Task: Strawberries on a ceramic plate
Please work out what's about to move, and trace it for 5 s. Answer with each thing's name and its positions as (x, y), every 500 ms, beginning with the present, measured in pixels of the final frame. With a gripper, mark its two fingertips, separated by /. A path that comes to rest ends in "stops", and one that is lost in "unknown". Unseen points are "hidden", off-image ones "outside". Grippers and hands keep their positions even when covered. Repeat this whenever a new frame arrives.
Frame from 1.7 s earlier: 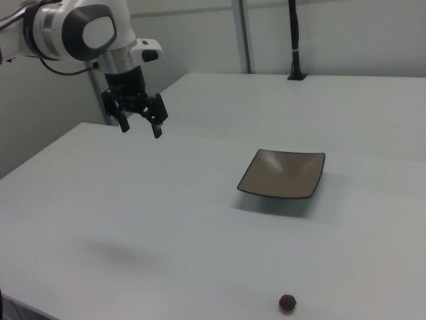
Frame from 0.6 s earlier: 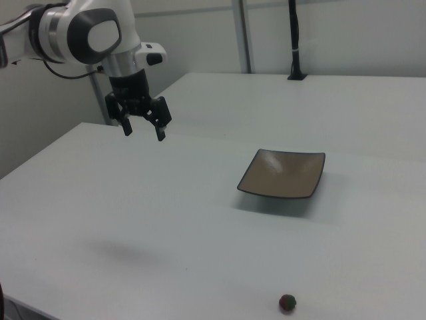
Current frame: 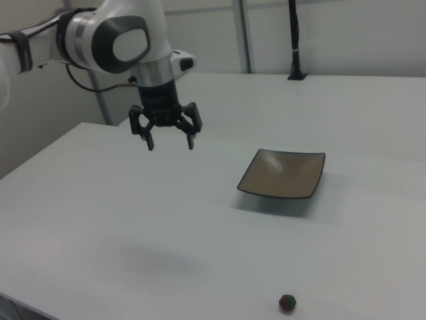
gripper: (189, 147)/(153, 148) (217, 162)/(177, 165) (256, 199)/(215, 204) (278, 224)/(235, 231) (293, 249)/(250, 259) (295, 267)/(252, 276) (304, 276)/(262, 286) (311, 294)/(270, 304) (309, 298)/(271, 307) (306, 301)/(274, 308) (304, 302)/(276, 309)

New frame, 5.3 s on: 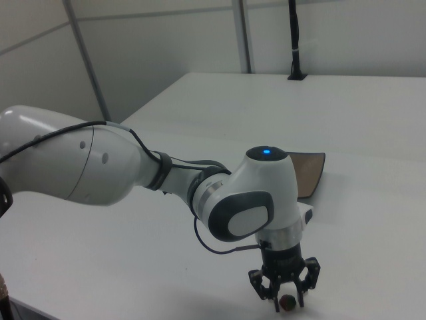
small red and green strawberry: (288, 303) (283, 277) (278, 251) (273, 226) (250, 187) (249, 166) (256, 151) (265, 156) (274, 160) (284, 164) (283, 170)
gripper: (302, 303)/(278, 309) (297, 305)/(283, 308) (295, 274)/(280, 278) (284, 231)/(268, 234) (260, 186)/(245, 188) (247, 172)/(233, 173) (263, 155)/(249, 156) (281, 155)/(269, 155) (290, 162)/(279, 163) (290, 167)/(280, 168) (292, 170)/(274, 171)

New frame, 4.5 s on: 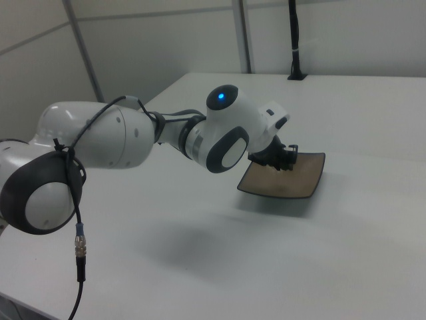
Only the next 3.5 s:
small red and green strawberry: (284, 165) (283, 170) (282, 176) (281, 179) stops
gripper: (290, 167)/(280, 168) (292, 170)/(273, 171) (296, 163)/(267, 165) (274, 146)/(241, 147) (233, 134)/(201, 126) (200, 126)/(171, 116) (178, 124)/(151, 116) (169, 127)/(142, 120)

